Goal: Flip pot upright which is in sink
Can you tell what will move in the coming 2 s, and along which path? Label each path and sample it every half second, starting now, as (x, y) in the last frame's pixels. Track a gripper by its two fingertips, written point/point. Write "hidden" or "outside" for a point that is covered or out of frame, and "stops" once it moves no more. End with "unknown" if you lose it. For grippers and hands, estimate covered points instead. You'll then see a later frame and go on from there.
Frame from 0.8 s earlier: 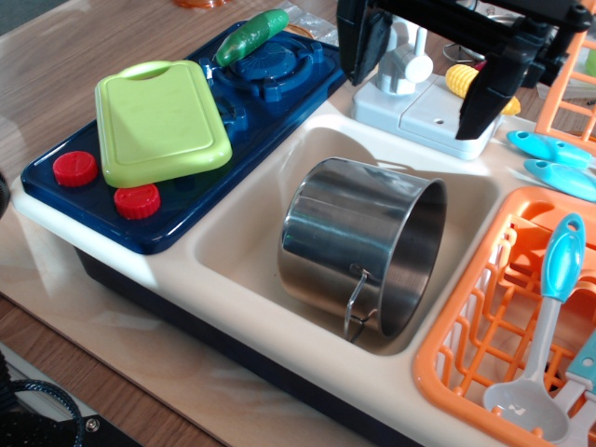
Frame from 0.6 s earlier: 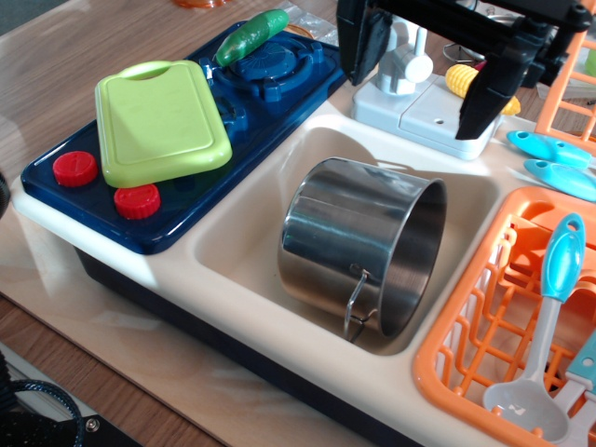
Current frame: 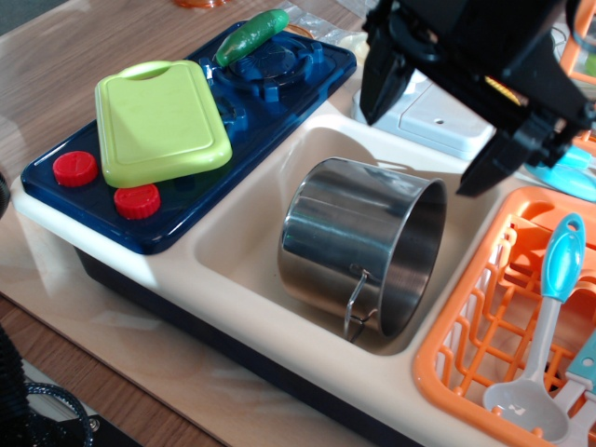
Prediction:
stainless steel pot: (362, 245) (362, 245) (358, 246) (361, 235) (362, 228)
black robot gripper: (370, 124)/(460, 193) (348, 169)/(432, 235) (310, 190)/(381, 250) (286, 192)/(320, 221) (272, 194)/(283, 204)

